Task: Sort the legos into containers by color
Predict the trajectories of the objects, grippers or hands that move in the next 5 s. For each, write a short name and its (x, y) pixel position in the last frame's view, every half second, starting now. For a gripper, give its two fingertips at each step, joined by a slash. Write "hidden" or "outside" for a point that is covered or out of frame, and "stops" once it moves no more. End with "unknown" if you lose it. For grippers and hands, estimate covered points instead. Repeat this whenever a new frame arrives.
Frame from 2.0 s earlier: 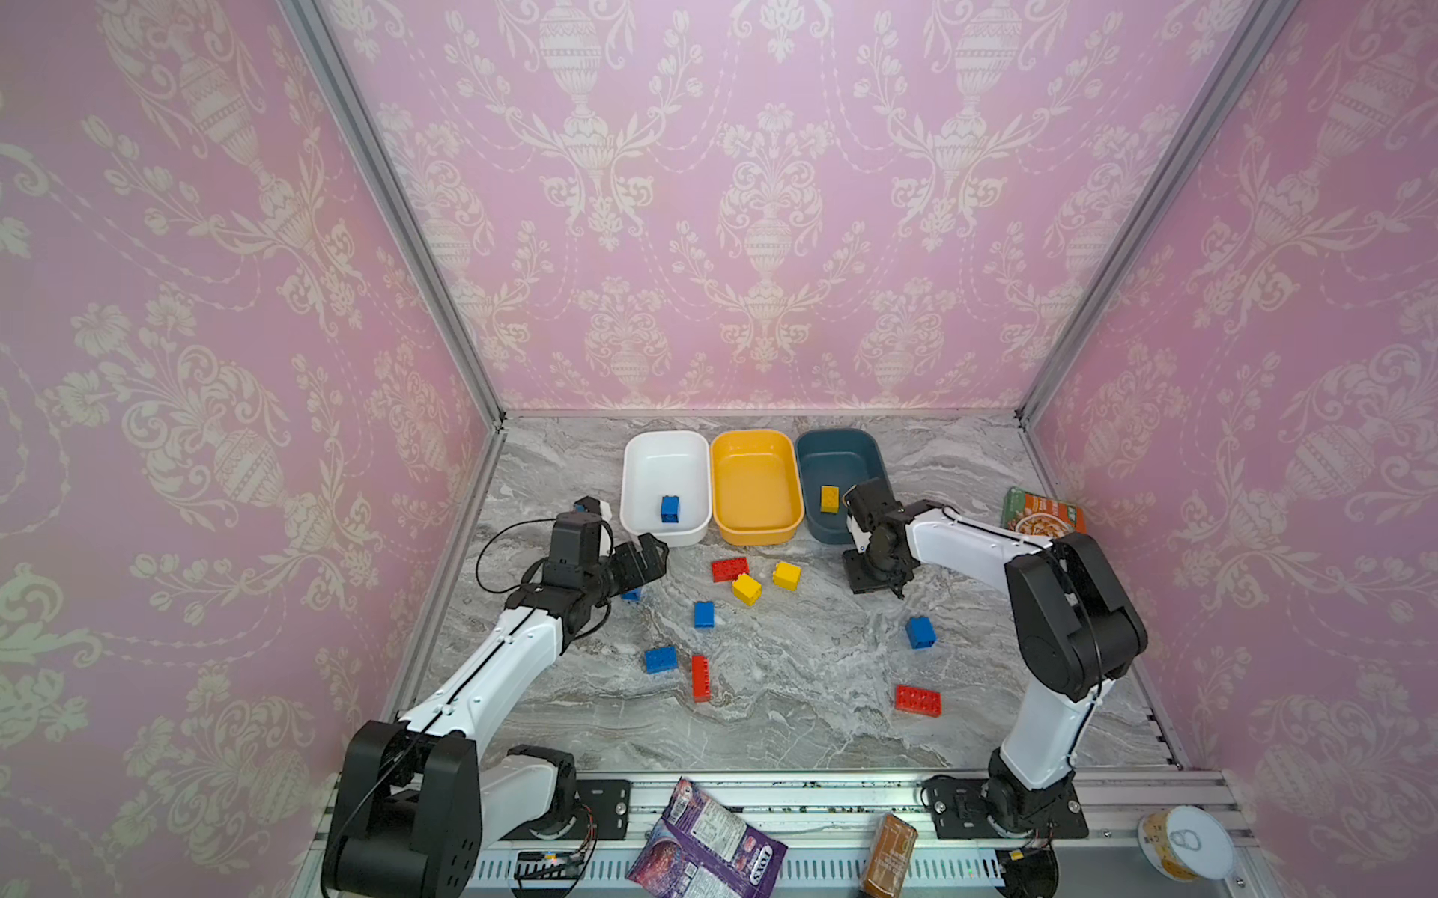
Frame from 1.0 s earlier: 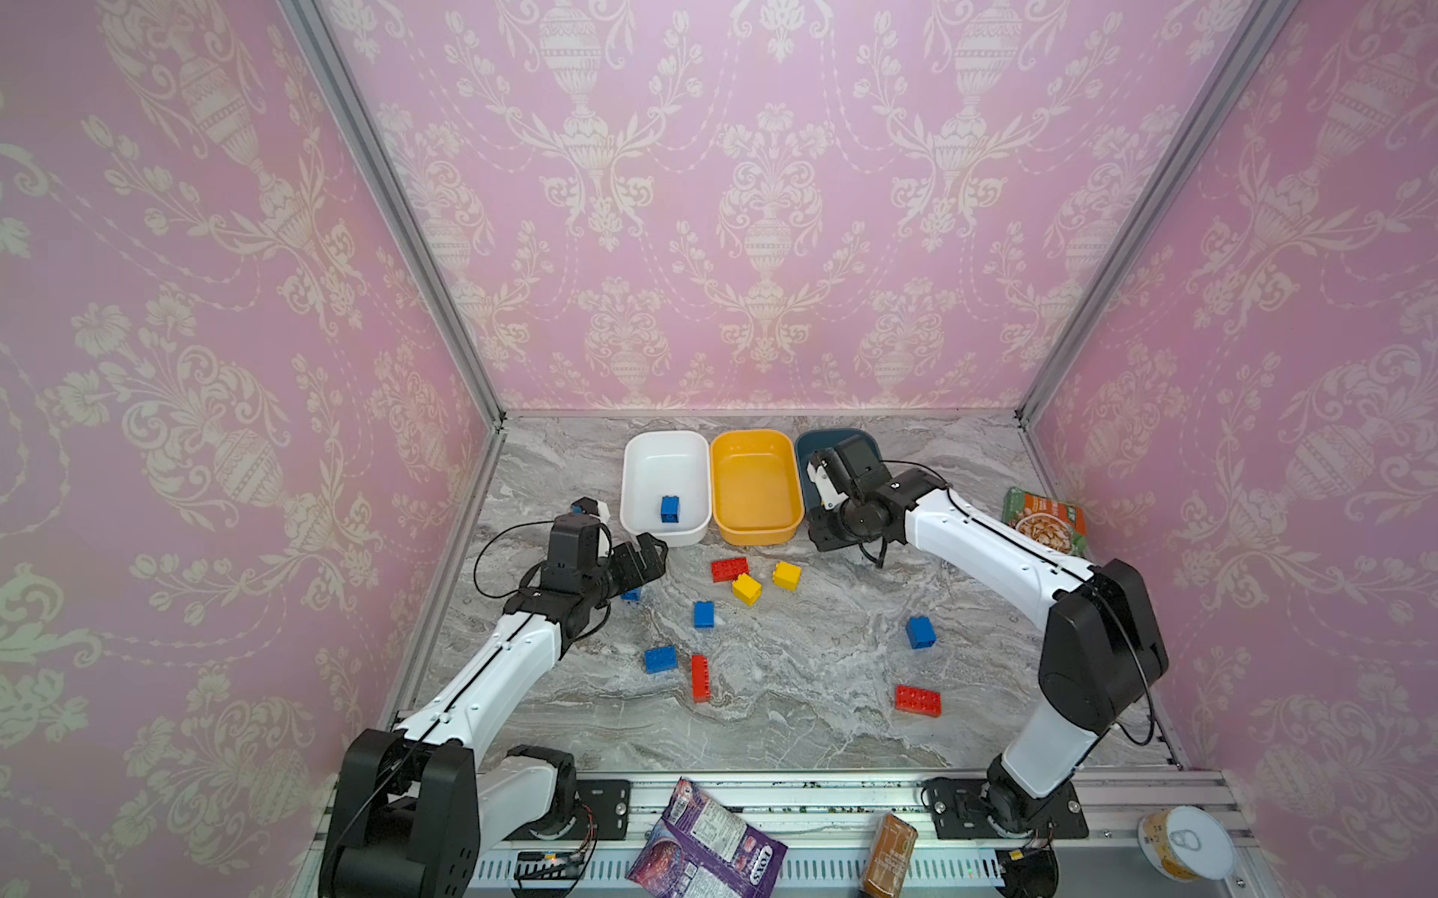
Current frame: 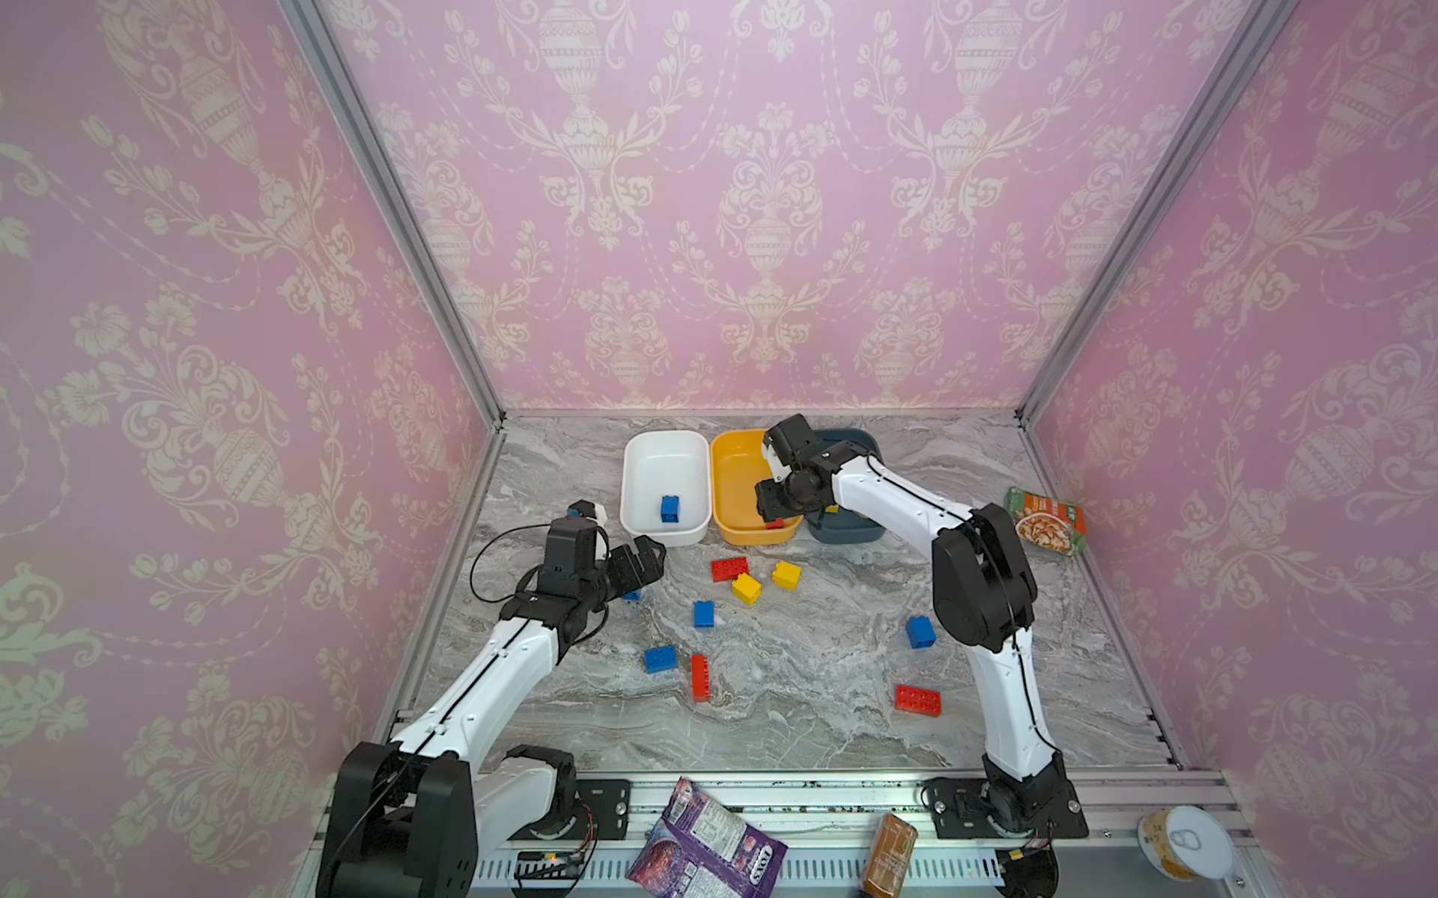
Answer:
small blue lego brick: (629, 593) (629, 593) (629, 593) (629, 593) (629, 593) (629, 593) hidden hidden hidden (647, 512) (647, 512)
robot's left gripper: (619, 571)/(664, 550) (618, 576)/(663, 555) (607, 578)/(656, 561) (606, 575)/(649, 570) (615, 580)/(651, 579) (623, 585)/(646, 585) (628, 579)/(647, 578) (640, 532)/(659, 532) (646, 489)/(664, 489) (635, 491)/(667, 492) (633, 491)/(669, 492)
robot's right gripper: (760, 509)/(787, 503) (759, 508)/(788, 502) (771, 518)/(810, 509) (795, 553)/(840, 544) (817, 569)/(864, 567) (818, 564)/(865, 564) (819, 565)/(866, 566) (819, 567)/(866, 568) (821, 563)/(869, 565) (832, 565)/(879, 569) (837, 565)/(885, 570)

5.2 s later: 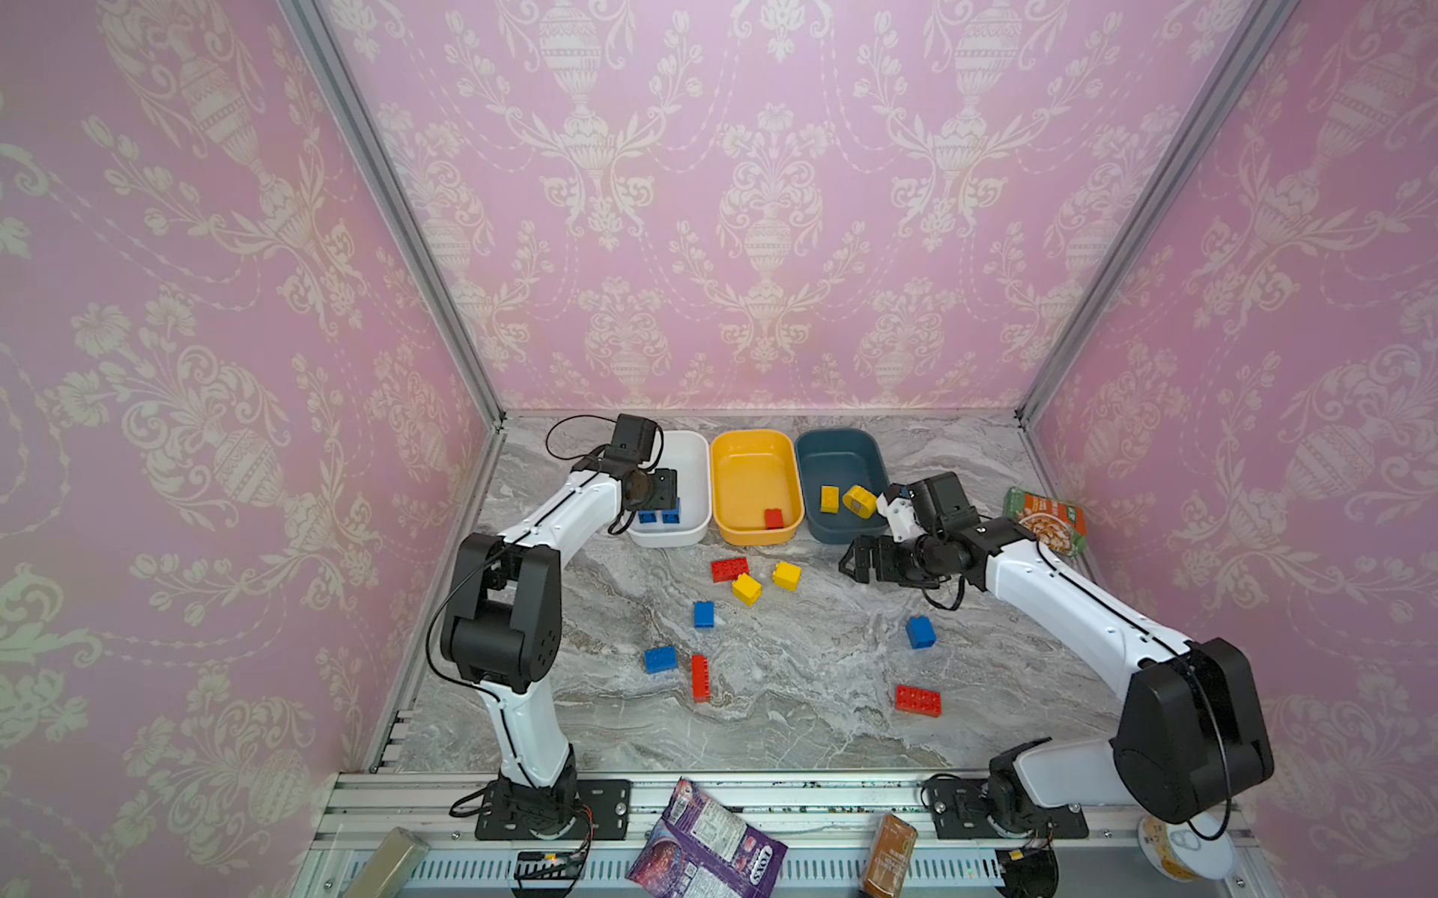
square blue lego brick: (919, 631) (919, 631) (919, 631) (919, 631) (919, 631) (919, 631) (895, 613) (866, 590) (826, 558) (751, 507) (708, 497)
robot's left gripper: (634, 494)/(671, 493) (637, 498)/(675, 493) (636, 518)/(674, 508) (633, 521)/(676, 510) (633, 521)/(678, 509) (632, 523)/(678, 511) (630, 528)/(677, 516) (627, 536)/(675, 523) (612, 562)/(661, 546) stops
robot's right gripper: (841, 567)/(889, 572) (853, 570)/(902, 575) (874, 589)/(928, 594) (886, 609)/(941, 613) (892, 627)/(940, 628) (902, 630)/(930, 630) (905, 631)/(924, 631) (885, 611)/(904, 611) (819, 556)/(836, 554) (741, 503)/(756, 501) (699, 498)/(713, 496)

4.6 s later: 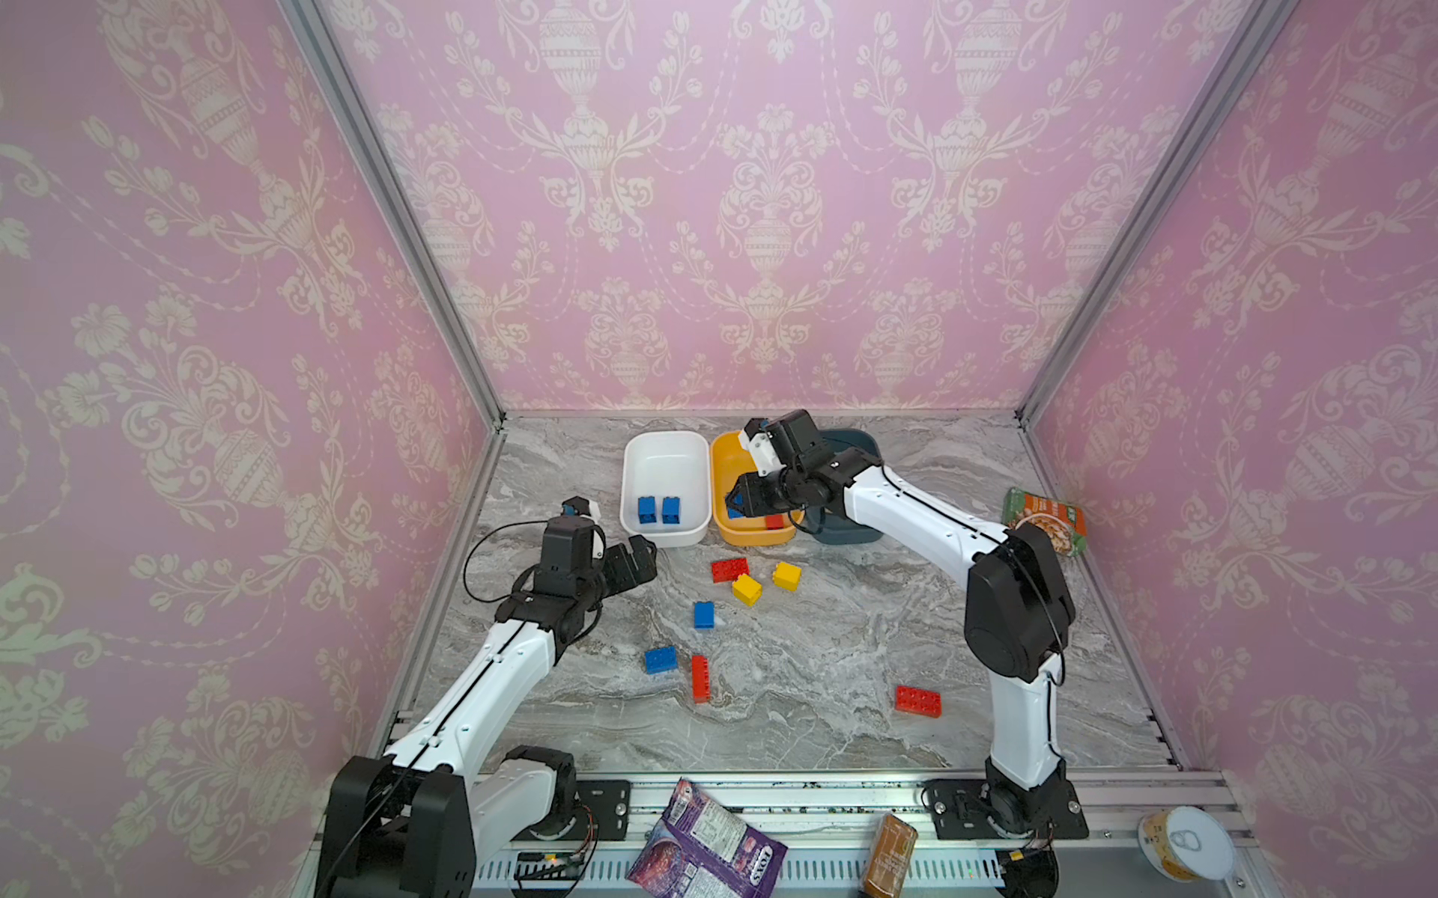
square blue lego brick: (737, 498) (701, 496) (692, 514) stops
robot's left gripper: (605, 566)/(654, 548) (604, 567)/(654, 549) (604, 570)/(653, 551) (604, 574)/(653, 555) (610, 597)/(662, 579) (619, 623)/(670, 604) (635, 654)/(682, 638) (638, 664)/(678, 652) (646, 663)/(674, 655) (654, 638)/(682, 630) (651, 533)/(679, 527)
robot's right gripper: (730, 500)/(745, 498) (693, 496)/(706, 493) (676, 496)/(701, 491) (676, 499)/(705, 493) (704, 518)/(741, 507) (768, 559)/(810, 549) (803, 569)/(848, 564) (812, 574)/(858, 570) (820, 576)/(866, 574) stops

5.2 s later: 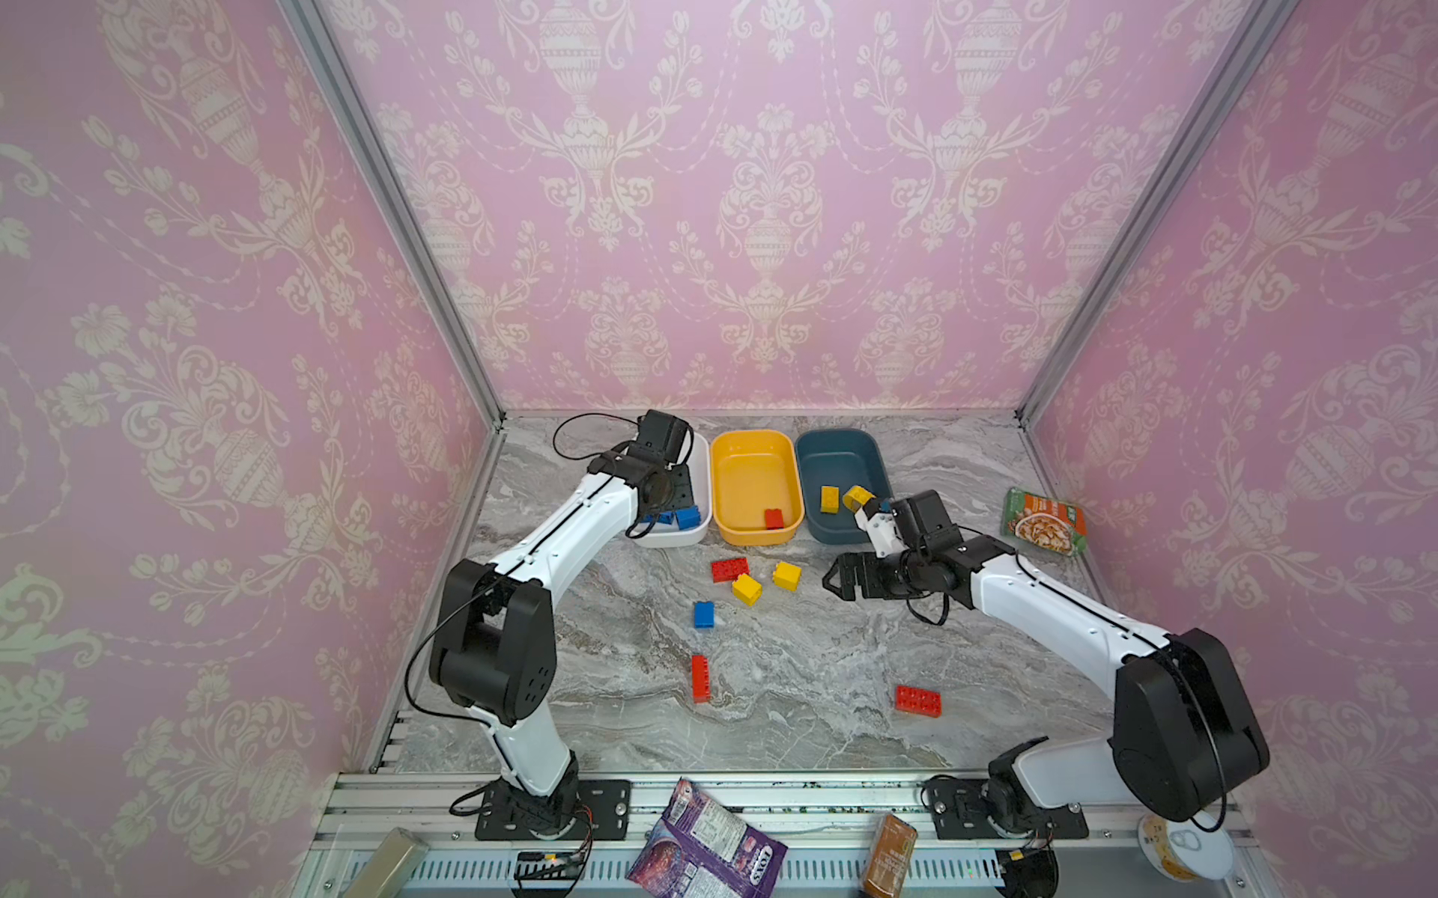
robot's left gripper: (653, 496)/(680, 492) (659, 479)/(684, 477) (656, 476)/(688, 474) (653, 479)/(689, 476) (648, 500)/(691, 492) (648, 516)/(696, 502) (649, 515)/(697, 500) (649, 518)/(697, 503) (648, 517)/(696, 502) (645, 524)/(693, 509) (640, 544)/(687, 527)
robot's right gripper: (825, 583)/(870, 582) (826, 581)/(872, 581) (826, 581)/(872, 581) (828, 583)/(875, 583) (853, 609)/(905, 614) (887, 654)/(947, 666) (892, 686)/(955, 700) (893, 692)/(949, 704) (894, 693)/(936, 703) (887, 667)/(928, 676) (839, 600)/(878, 602)

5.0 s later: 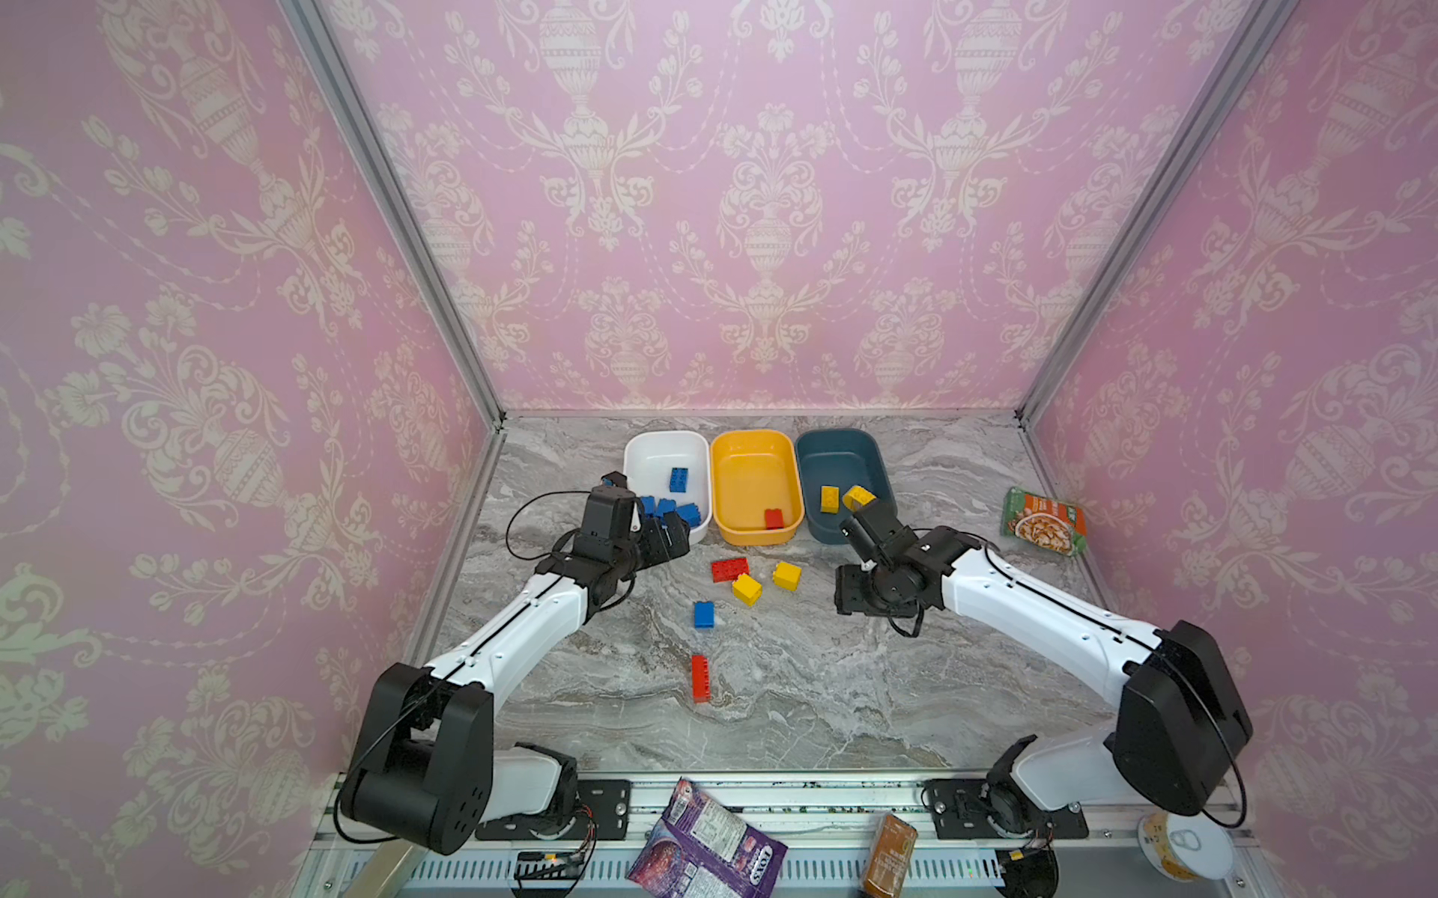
robot's right gripper: (839, 600)/(878, 602) (785, 535)/(820, 532) (750, 489)/(782, 483) (744, 486)/(785, 477) (744, 487)/(787, 478) (762, 514)/(804, 496) (780, 571)/(814, 542) (783, 591)/(806, 560) (779, 587)/(798, 562) stops

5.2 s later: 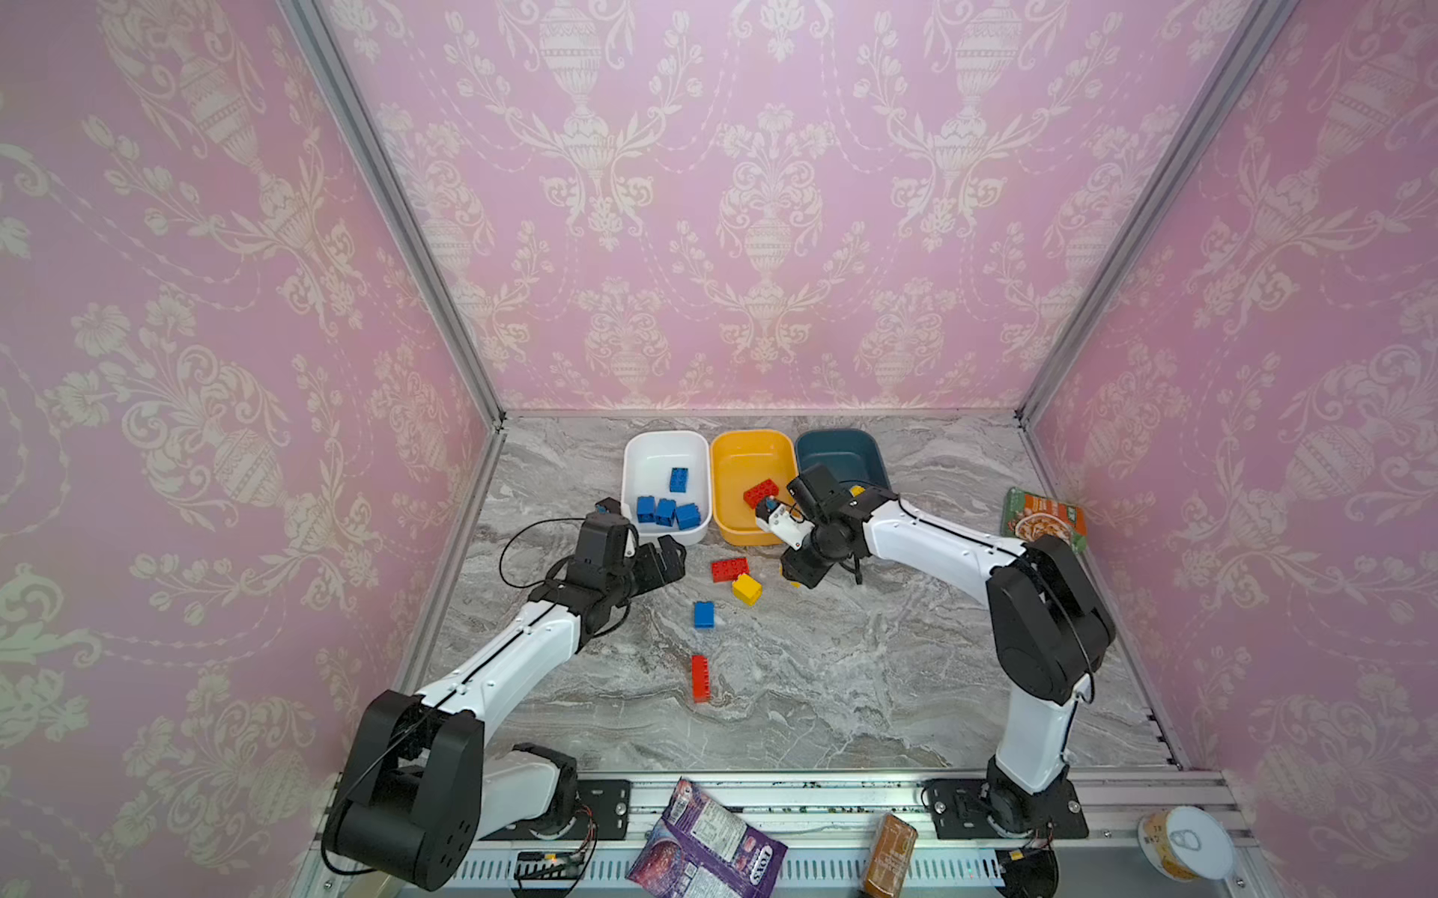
yellow lego brick: (795, 575) hidden hidden hidden (852, 476) hidden hidden (852, 476) stops
robot's right gripper: (787, 575)/(798, 562) (817, 531)/(830, 519) (841, 476)/(857, 469) (840, 463)/(860, 456) (834, 469)/(862, 460) (832, 484)/(869, 472) (801, 540)/(838, 521) (761, 592)/(795, 566) (736, 611)/(767, 583) (730, 602)/(754, 578) (737, 595)/(748, 584)

